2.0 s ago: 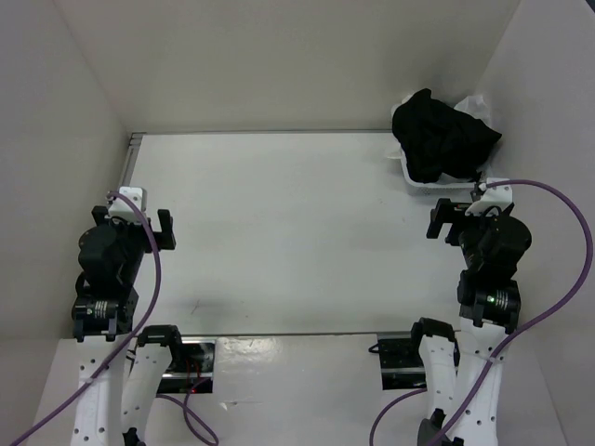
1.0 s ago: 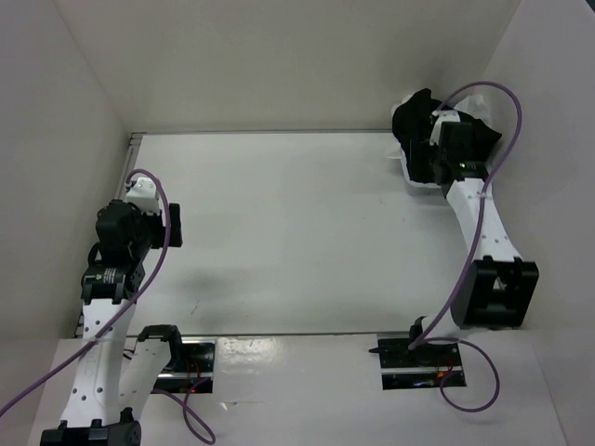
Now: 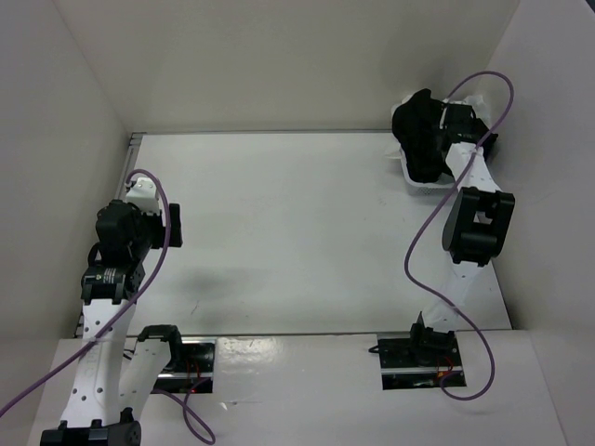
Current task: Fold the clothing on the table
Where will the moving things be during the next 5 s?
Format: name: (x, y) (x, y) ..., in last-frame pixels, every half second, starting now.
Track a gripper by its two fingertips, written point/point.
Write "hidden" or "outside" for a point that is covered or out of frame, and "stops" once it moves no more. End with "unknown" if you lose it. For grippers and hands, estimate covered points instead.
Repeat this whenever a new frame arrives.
black pleated skirt: (440, 138) (433, 130) (363, 192) (337, 245) (336, 248) (336, 248) (329, 248) (318, 244) (311, 239) stops
robot's left gripper: (142, 219)/(179, 222) (141, 219)/(178, 221) (140, 219)/(178, 221) (140, 219)/(178, 221) (134, 219)/(172, 220) (134, 219)/(173, 220) (134, 219)/(173, 220) (144, 219)/(181, 222) (196, 212)/(225, 219) (233, 215)/(257, 215) (162, 188)/(194, 186)
robot's right gripper: (441, 155)/(449, 156) (424, 87)/(424, 87) (374, 119)/(383, 114) (332, 217)/(348, 186) (302, 265)/(303, 237) (286, 258)/(286, 231) (282, 249)/(282, 248) (261, 213)/(261, 213) (268, 199)/(284, 192) (301, 172)/(330, 162) (277, 232)/(294, 207)

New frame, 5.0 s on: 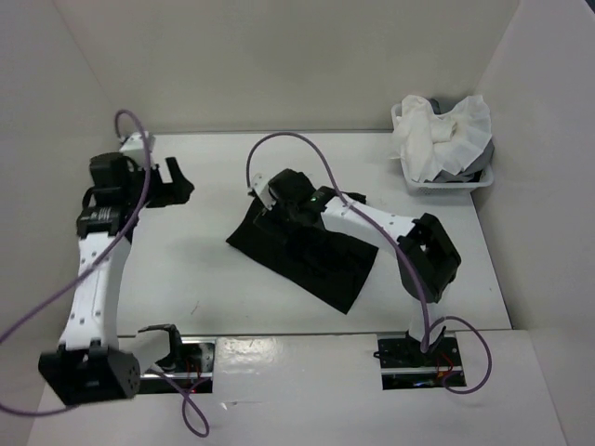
black pleated skirt: (311, 238) (311, 238) (300, 258) (308, 242) (317, 225) (320, 220) stops
robot's left gripper: (162, 188)/(194, 186) (146, 215)/(180, 213) (144, 214)/(178, 213) (143, 214)/(178, 213) (157, 217)/(188, 216) (215, 206)/(238, 200) (245, 195)/(259, 190) (246, 188)/(260, 183) (249, 192)/(261, 187) (256, 190)/(262, 188) (253, 191)/(253, 191)
robot's right gripper: (277, 233)/(294, 207) (298, 241)/(307, 214) (288, 267)/(290, 241) (266, 234)/(288, 220) (294, 203)/(321, 200) (298, 188)/(327, 180) (336, 194)/(366, 185) (335, 189)/(366, 180) stops

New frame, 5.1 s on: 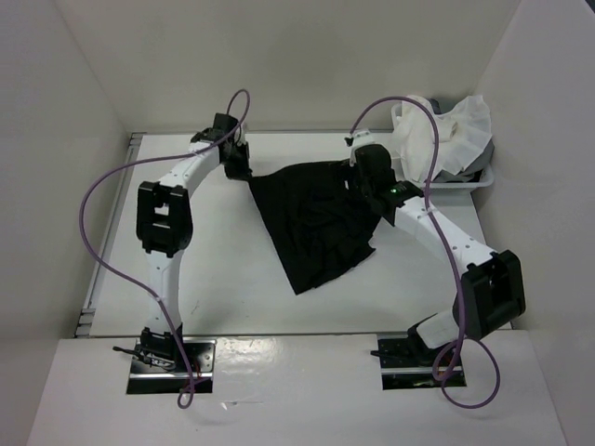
black pleated skirt: (315, 220) (296, 199) (292, 198) (263, 253) (254, 267) (253, 267) (253, 267) (253, 267) (254, 266) (261, 244) (273, 206)
robot's left gripper: (252, 180)/(252, 180) (311, 128)/(311, 128) (279, 121)/(279, 121) (236, 200)/(236, 200) (212, 206)/(212, 206) (209, 207)/(209, 207) (210, 207)/(210, 207) (211, 208)/(211, 208) (211, 209)/(211, 209) (217, 174)/(217, 174) (200, 158)/(200, 158)
robot's right gripper: (339, 186)/(370, 177) (357, 179)/(389, 174) (355, 179)/(387, 175) (345, 183)/(375, 176) (324, 198)/(348, 189) (308, 199)/(317, 194) (300, 200)/(307, 196) (296, 200)/(303, 196) (296, 196)/(296, 196) (313, 169)/(313, 169) (342, 144)/(342, 144)

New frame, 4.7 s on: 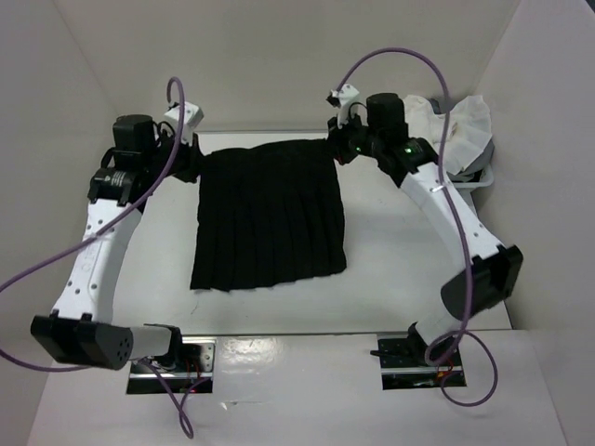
black pleated skirt: (269, 216) (276, 200) (282, 197) (283, 187) (285, 207) (291, 259) (304, 260) (315, 250) stops
robot's left gripper: (210, 162)/(210, 162) (198, 158)/(198, 158) (205, 150)/(205, 150) (207, 132)/(207, 132) (196, 180)/(196, 180) (214, 202)/(214, 203) (222, 198)/(225, 200) (205, 170)/(220, 180) (166, 159)/(197, 166) (177, 206)/(206, 208) (175, 207)/(204, 209)
robot's right gripper: (323, 146)/(323, 146) (347, 142)/(347, 142) (354, 136)/(354, 136) (358, 122)/(358, 122) (373, 147)/(373, 147) (365, 185)/(365, 185) (350, 190)/(350, 190) (343, 172)/(367, 157) (317, 183)/(344, 168) (318, 219)/(344, 206) (311, 224)/(338, 216)

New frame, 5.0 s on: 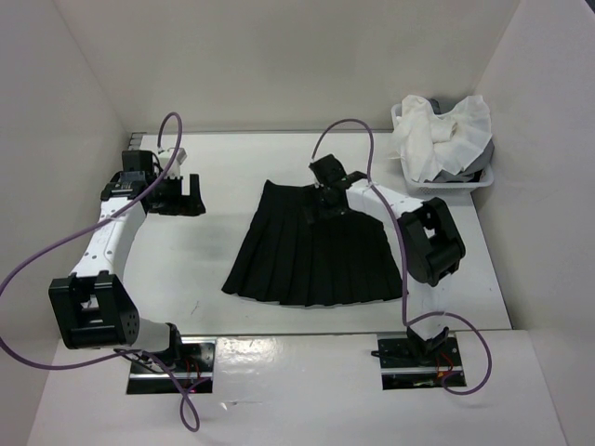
black pleated skirt: (316, 248) (316, 248) (316, 248) (308, 255) (304, 260) stops
robot's left gripper: (175, 208)/(204, 209) (174, 208)/(203, 209) (174, 208)/(203, 209) (174, 208)/(203, 209) (174, 208)/(203, 209) (175, 209)/(204, 210) (205, 213)/(227, 213) (233, 201)/(250, 203) (240, 198)/(254, 200) (229, 185)/(252, 191) (190, 114)/(219, 120)
robot's right gripper: (310, 220)/(337, 213) (309, 215)/(337, 210) (308, 220)/(335, 214) (301, 225)/(327, 218) (294, 232)/(321, 225) (295, 232)/(323, 224) (331, 178)/(361, 173) (351, 184)/(371, 182) (347, 187)/(367, 183) (346, 188)/(368, 184) (344, 191)/(367, 186)

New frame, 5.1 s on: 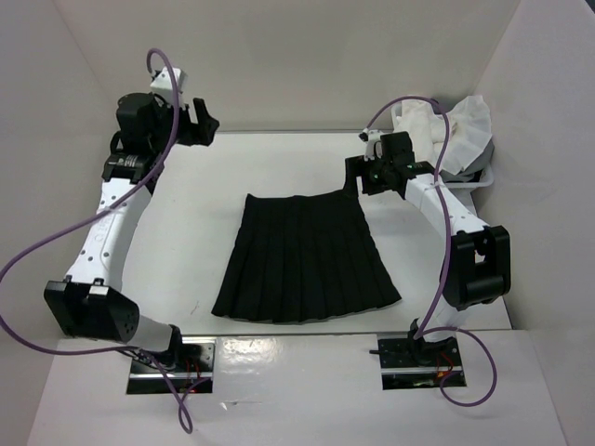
robot's left gripper: (191, 118)/(220, 123) (216, 169)/(242, 175) (233, 193)/(254, 198) (242, 198)/(255, 201) (246, 198)/(256, 201) (252, 200)/(252, 200) (252, 201)/(252, 201) (258, 204)/(258, 204) stops
robot's right gripper: (344, 191)/(366, 186) (342, 192)/(365, 186) (342, 193)/(364, 187) (341, 193)/(363, 187) (341, 193)/(363, 187) (341, 194)/(363, 187) (334, 213)/(349, 205) (350, 187)/(364, 179) (352, 196)/(365, 190) (352, 198)/(364, 193) (352, 197)/(361, 194)

